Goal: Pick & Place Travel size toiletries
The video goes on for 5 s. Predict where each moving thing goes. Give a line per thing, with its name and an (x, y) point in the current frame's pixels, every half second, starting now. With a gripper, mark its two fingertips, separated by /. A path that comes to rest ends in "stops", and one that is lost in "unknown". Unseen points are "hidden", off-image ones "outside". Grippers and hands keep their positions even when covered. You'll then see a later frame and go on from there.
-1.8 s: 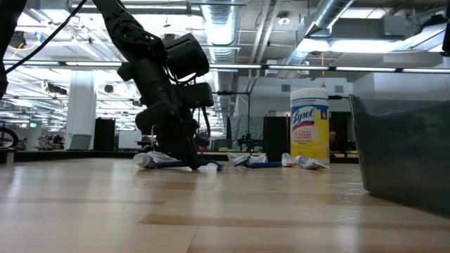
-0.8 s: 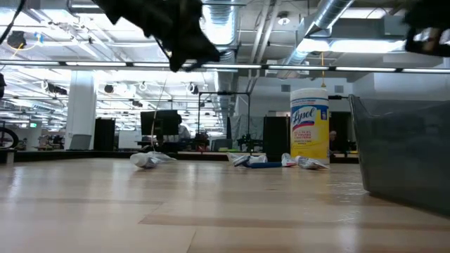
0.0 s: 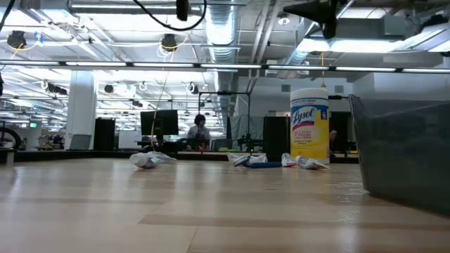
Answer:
robot's left gripper: outside outside outside outside outside outside outside (236, 0)/outside (234, 7)/outside (231, 38)/(239, 15) (252, 111)/(264, 99)
robot's right gripper: outside/(284, 7) outside outside outside outside (308, 9)/(309, 11) outside outside outside outside outside

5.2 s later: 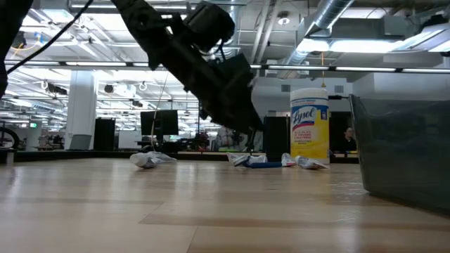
blue razor: (258, 164) (258, 163) (259, 163) (258, 163) (259, 163) (262, 164) (262, 164) (262, 164) (260, 154) (260, 92) hidden
robot's left gripper: (249, 132)/(262, 129) (238, 161)/(250, 161) (241, 115)/(255, 109) (257, 133)/(273, 129) (235, 163)/(250, 167) (256, 122)/(268, 125) (253, 159)/(262, 164) (246, 168)/(252, 171) (247, 171)/(248, 171) (257, 107)/(258, 107) (241, 20)/(242, 18)
robot's right gripper: outside outside outside outside outside outside outside outside outside outside outside/(329, 16)

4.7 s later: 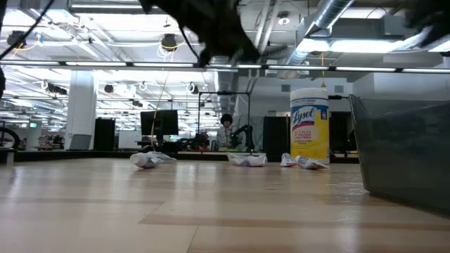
robot's left gripper: (257, 62)/(258, 61) (234, 0)/outside outside outside outside outside outside outside outside (227, 4)/outside (192, 61)/(203, 47)
robot's right gripper: (400, 35)/(410, 51) outside outside outside outside outside (287, 6)/(288, 8) (406, 29)/(408, 31) outside outside outside

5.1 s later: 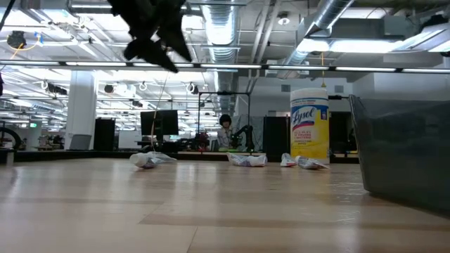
small white toothpaste tube: (143, 160) (143, 160) (143, 160) (143, 160) (143, 160) (146, 154) (163, 120) (189, 64) (205, 24) (219, 32) (221, 31)
robot's left gripper: (180, 72)/(192, 61) (153, 101)/(168, 94) (139, 120)/(155, 115) (126, 147)/(145, 148) (125, 163)/(146, 166) (131, 168)/(141, 169) (136, 159)/(143, 159) (192, 68)/(195, 64) (196, 35)/(199, 29) (215, 41)/(218, 36) (216, 39)/(220, 33)
robot's right gripper: outside outside outside outside outside outside (402, 46)/(422, 66) (267, 16)/(283, 43) outside/(243, 24) (229, 10)/(241, 35) (227, 25)/(238, 45)

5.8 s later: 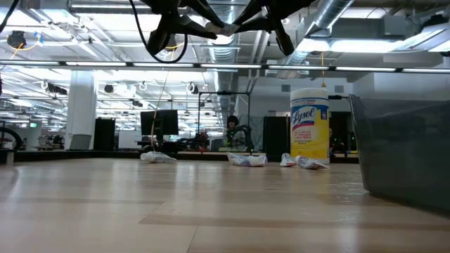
small white toothpaste tube: (224, 30) (237, 29) (251, 29) (259, 29) hidden hidden hidden hidden hidden hidden hidden
robot's left gripper: (217, 38)/(222, 29) (216, 40)/(225, 22) (214, 41)/(226, 16) (214, 40)/(226, 15) (215, 38)/(226, 12) (216, 43)/(227, 21) (202, 71)/(214, 55) (178, 93)/(191, 86) (171, 106)/(187, 102) (162, 147)/(179, 147) (142, 145)/(159, 147)
robot's right gripper: (231, 30)/(231, 31) (231, 33)/(231, 33) (243, 29)/(243, 29) (271, 27)/(271, 27) outside outside outside outside/(431, 10) outside/(376, 17) (350, 15)/(359, 35) (349, 15)/(357, 33)

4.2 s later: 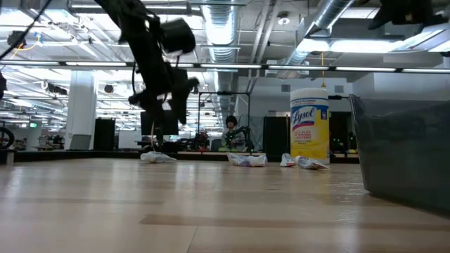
small white toothpaste tube: (157, 157) (157, 157) (157, 157) (157, 157) (157, 157) (157, 157) (166, 131) (177, 97) (195, 50) (198, 27) hidden
robot's left gripper: (167, 126)/(184, 124) (154, 146)/(172, 147) (142, 146)/(160, 149) (134, 157)/(152, 159) (139, 162)/(153, 163) (143, 164)/(148, 164) (151, 154)/(154, 153) (167, 106)/(170, 103) (185, 61)/(187, 56) (186, 40)/(188, 33) (198, 8)/outside
robot's right gripper: (360, 8)/(369, 30) (350, 16)/(359, 35) (349, 16)/(357, 34) (348, 15)/(356, 33) (347, 13)/(354, 31) (347, 12)/(354, 30) (347, 12)/(354, 30) (341, 8)/(348, 27) (329, 2)/(337, 22) outside/(321, 19) outside

